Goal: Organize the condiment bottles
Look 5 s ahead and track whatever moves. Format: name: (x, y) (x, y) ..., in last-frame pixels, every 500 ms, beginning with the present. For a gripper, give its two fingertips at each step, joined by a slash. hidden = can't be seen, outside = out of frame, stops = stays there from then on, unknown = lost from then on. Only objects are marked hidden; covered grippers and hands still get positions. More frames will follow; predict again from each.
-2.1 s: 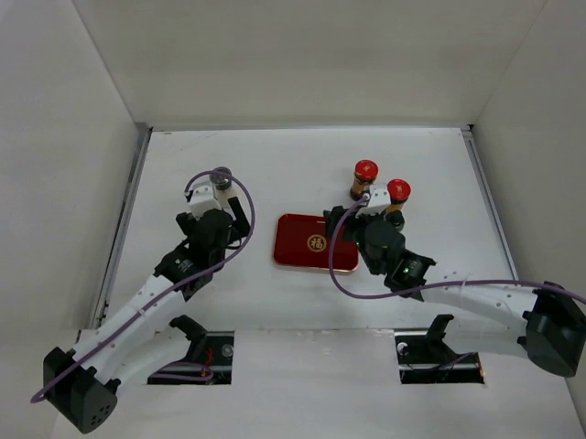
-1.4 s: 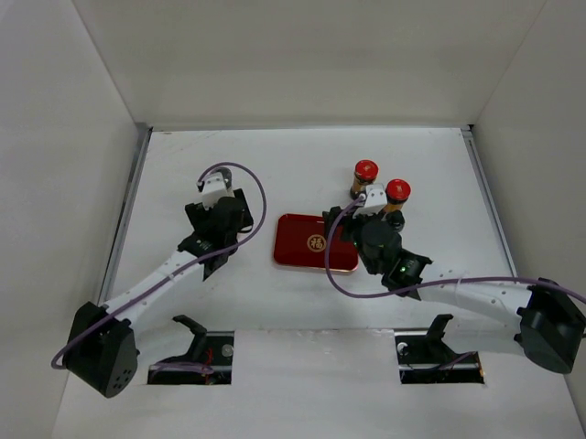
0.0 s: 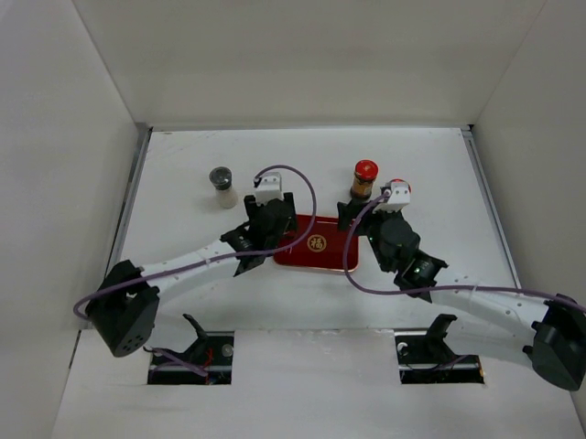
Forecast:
grey-capped grinder bottle: (223, 187) (223, 187) (223, 187) (223, 187) (223, 187) (223, 187) (223, 187) hidden hidden (243, 181) (292, 190)
black-capped white bottle: hidden hidden hidden (388, 229) (387, 229) (367, 227) (345, 223) stops
robot's left gripper: (266, 210)/(288, 209) (280, 208)/(301, 209) (281, 207)/(312, 208) (262, 206)/(297, 204) (253, 229)/(281, 227) (242, 224)/(267, 219) (230, 216)/(256, 208) (206, 192)/(234, 176) (210, 180)/(236, 167) (216, 179)/(236, 171) (283, 176)/(306, 175)
robot's right gripper: (339, 202)/(369, 201) (342, 199)/(372, 199) (354, 198)/(371, 199) (386, 199)/(418, 208) (380, 215)/(402, 220) (362, 211)/(384, 213) (338, 214)/(359, 213) (338, 201)/(370, 202) (339, 202)/(370, 202) (348, 201)/(379, 202) (362, 197)/(393, 202)

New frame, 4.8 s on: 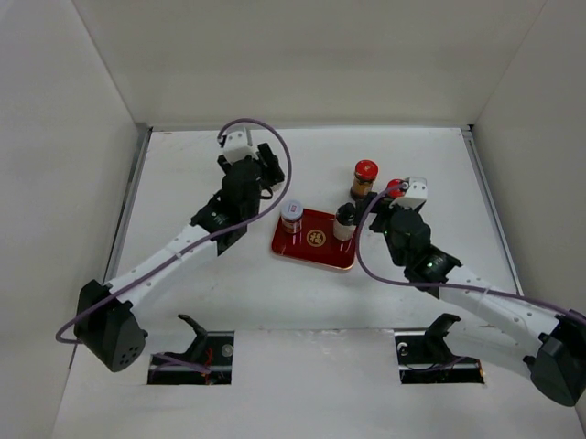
grey-capped grinder bottle: (270, 174) (313, 206) (318, 215) stops
red-lidded sauce jar: (395, 199) (395, 199) (395, 199) (395, 199) (394, 200) (393, 202) (394, 206) (348, 230) (308, 231) stops
robot's left gripper: (252, 163)/(275, 157) (305, 190)/(328, 193) (313, 199)/(334, 203) (310, 201)/(332, 204) (303, 189)/(337, 192) (258, 204)/(285, 203) (244, 230)/(264, 227) (241, 226)/(262, 222) stops
robot's right gripper: (358, 200)/(389, 203) (363, 198)/(394, 202) (365, 197)/(396, 201) (367, 197)/(398, 203) (384, 193)/(412, 203) (384, 188)/(413, 199) (390, 199)/(413, 207) (336, 230)/(362, 226) (291, 227)/(315, 220) (288, 226)/(312, 221) (290, 208)/(323, 205)

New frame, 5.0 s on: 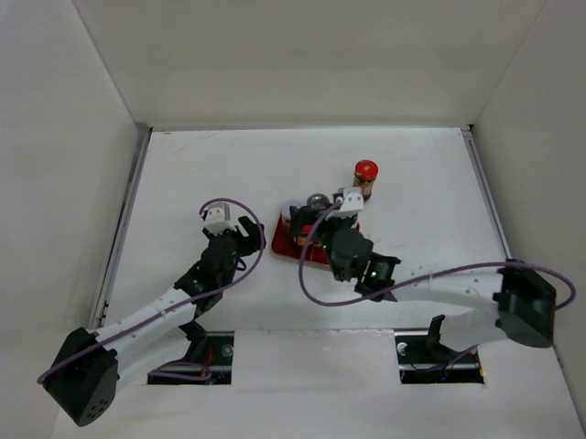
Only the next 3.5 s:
red-lidded sauce jar: (363, 180) (363, 180) (363, 182) (378, 186) (335, 232) stops
robot's left gripper: (239, 228)/(260, 224) (236, 230)/(261, 224) (236, 229)/(261, 224) (234, 230)/(264, 223) (234, 231)/(264, 225) (235, 232)/(265, 226) (234, 223)/(265, 216) (249, 219)/(282, 216)
robot's right gripper: (293, 204)/(326, 202) (356, 165)/(387, 169) (354, 175)/(377, 176) (367, 180)/(394, 181) (322, 232)/(346, 224) (318, 231)/(342, 225) (329, 205)/(361, 202) (392, 194)/(420, 207)

